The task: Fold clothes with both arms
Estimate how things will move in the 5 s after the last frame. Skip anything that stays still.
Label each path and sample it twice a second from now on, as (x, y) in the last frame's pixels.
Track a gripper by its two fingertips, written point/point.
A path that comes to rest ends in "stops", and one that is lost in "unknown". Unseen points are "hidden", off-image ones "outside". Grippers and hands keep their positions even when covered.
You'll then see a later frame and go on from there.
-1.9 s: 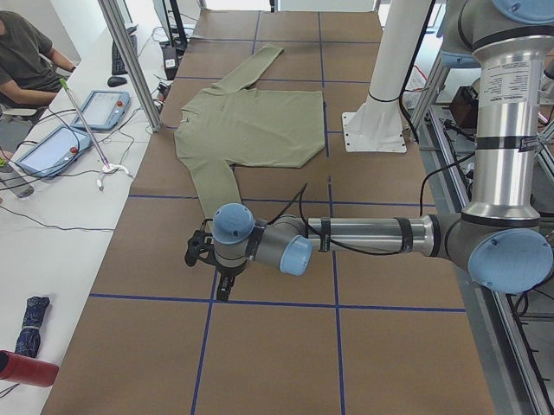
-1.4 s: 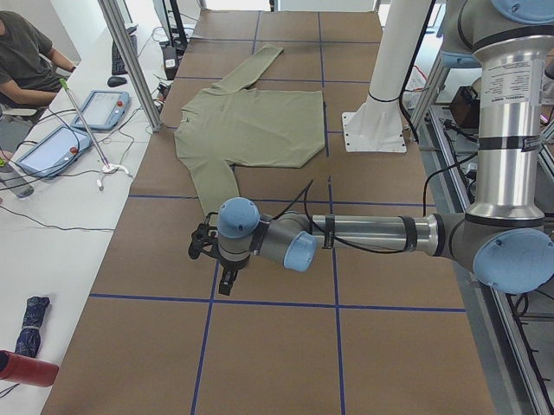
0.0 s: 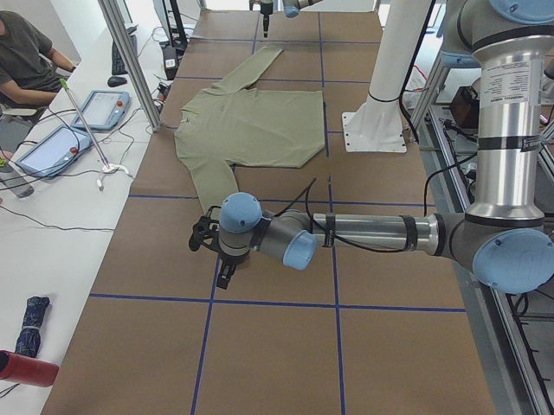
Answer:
robot's left gripper: (225, 281)/(237, 253) (225, 282)/(237, 254) (225, 282)/(237, 254) (225, 282)/(237, 254) (227, 280)/(238, 252) (229, 279)/(240, 250) (228, 276)/(239, 248) (228, 276)/(240, 248) (229, 278)/(240, 250) (229, 276)/(240, 248) (239, 267)/(248, 240)
robot's right gripper: (266, 37)/(266, 31) (267, 43)/(268, 37) (268, 47)/(269, 42) (267, 48)/(268, 45) (268, 45)/(268, 45) (266, 44)/(266, 44) (250, 58)/(250, 58) (225, 88)/(226, 88) (219, 121)/(220, 121) (218, 133)/(219, 133) (217, 134)/(225, 131)

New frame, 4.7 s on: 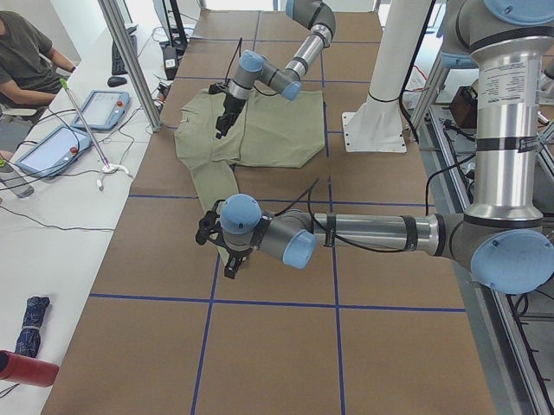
robot's left gripper: (233, 271)/(244, 243) (239, 269)/(245, 242) (230, 272)/(234, 248) (225, 269)/(229, 248) (227, 269)/(230, 251) (229, 270)/(231, 255) (230, 268)/(231, 260) (229, 246)/(229, 246) (232, 174)/(232, 173) (251, 95)/(251, 94) (243, 71)/(243, 71)
robot's right gripper: (218, 137)/(222, 135) (220, 124)/(230, 120) (241, 99)/(247, 96) (248, 87)/(253, 84) (249, 87)/(254, 83) (249, 88)/(254, 84) (249, 88)/(254, 84) (249, 86)/(254, 83) (251, 68)/(255, 65) (254, 48)/(258, 44) (259, 41)/(263, 37)

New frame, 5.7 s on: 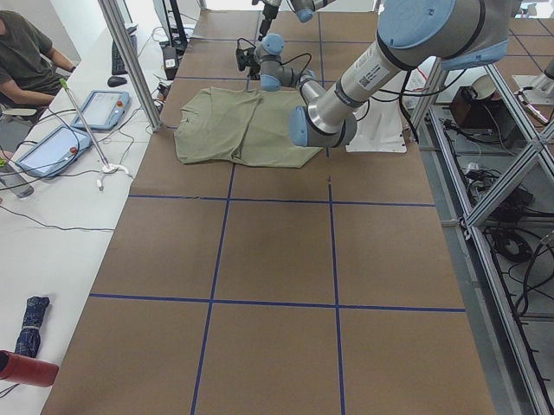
robot's left gripper: (248, 77)/(246, 68) (260, 82)/(257, 64) (270, 98)/(269, 80) (275, 106)/(275, 89) (277, 110)/(276, 93) (277, 112)/(276, 95) (277, 113)/(276, 95) (277, 113)/(276, 96) (277, 113)/(276, 95) (277, 114)/(276, 96) (285, 124)/(279, 107)
robot's right gripper: (260, 41)/(263, 37) (262, 45)/(266, 41) (270, 54)/(276, 53) (292, 70)/(299, 69) (312, 85)/(319, 82) (318, 90)/(324, 86) (318, 93)/(324, 89) stops

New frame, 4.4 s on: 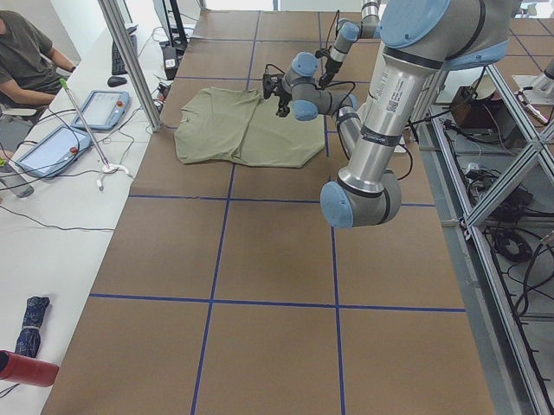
robot's left gripper: (277, 114)/(276, 96) (283, 122)/(278, 105) (298, 142)/(290, 128) (309, 151)/(302, 138) (315, 154)/(309, 144) (319, 156)/(313, 147) (318, 156)/(313, 148) (316, 155)/(313, 149) (312, 147)/(312, 146) (313, 139)/(313, 139) (310, 130)/(309, 130)
robot's right gripper: (320, 92)/(320, 92) (321, 90)/(321, 90) (321, 88)/(321, 88) (319, 87)/(319, 87) (319, 87)/(319, 87) (319, 87)/(319, 87) (319, 87)/(319, 87) (319, 87)/(319, 87) (318, 86)/(318, 86) (317, 79)/(317, 79) (311, 69)/(311, 69)

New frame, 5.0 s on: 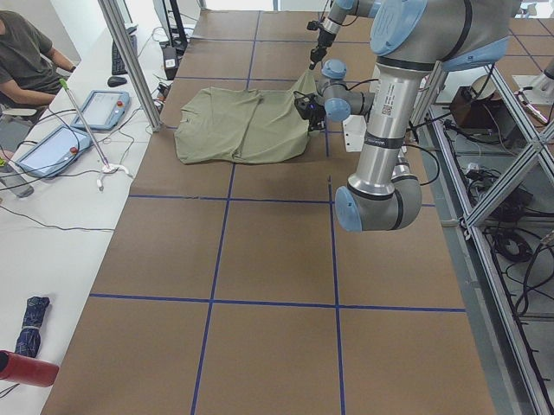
olive green long-sleeve shirt: (246, 124) (234, 125) (228, 126) (222, 126) stops
robot's left gripper: (310, 130)/(310, 130) (280, 122)/(280, 122) (245, 121)/(245, 121) (208, 125)/(208, 125) (195, 130)/(195, 130) (191, 133)/(191, 132) (189, 138)/(188, 129) (191, 133)/(190, 124) stops
robot's right gripper: (311, 69)/(311, 69) (287, 65)/(287, 65) (250, 67)/(250, 67) (222, 69)/(222, 69) (212, 75)/(212, 75) (210, 77)/(210, 77) (208, 77)/(211, 75) (227, 78)/(230, 76) (247, 84)/(252, 82) (251, 88)/(257, 86) (254, 91)/(259, 88)

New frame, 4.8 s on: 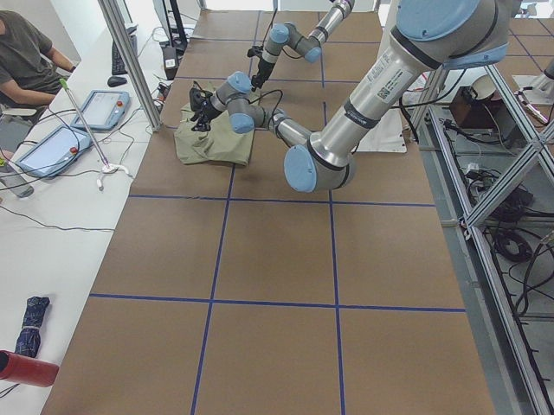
olive green long-sleeve shirt: (217, 126) (217, 126) (221, 125) (232, 120) (244, 115) (270, 106) (287, 104) (302, 101) stops
robot's left gripper: (193, 130)/(192, 121) (193, 130)/(192, 121) (194, 130)/(193, 121) (194, 130)/(193, 121) (200, 130)/(200, 120) (224, 121)/(223, 111) (247, 120)/(245, 111) (268, 126)/(265, 116) (280, 134)/(276, 124) (290, 141)/(285, 131) (288, 138)/(286, 134)
robot's right gripper: (253, 91)/(259, 87) (254, 91)/(260, 87) (256, 91)/(261, 88) (258, 89)/(258, 89) (282, 77)/(282, 77) (326, 76)/(326, 75) (354, 79)/(354, 79) (362, 78)/(364, 73) (333, 72)/(342, 65) (315, 74)/(325, 69) (312, 76)/(322, 70)

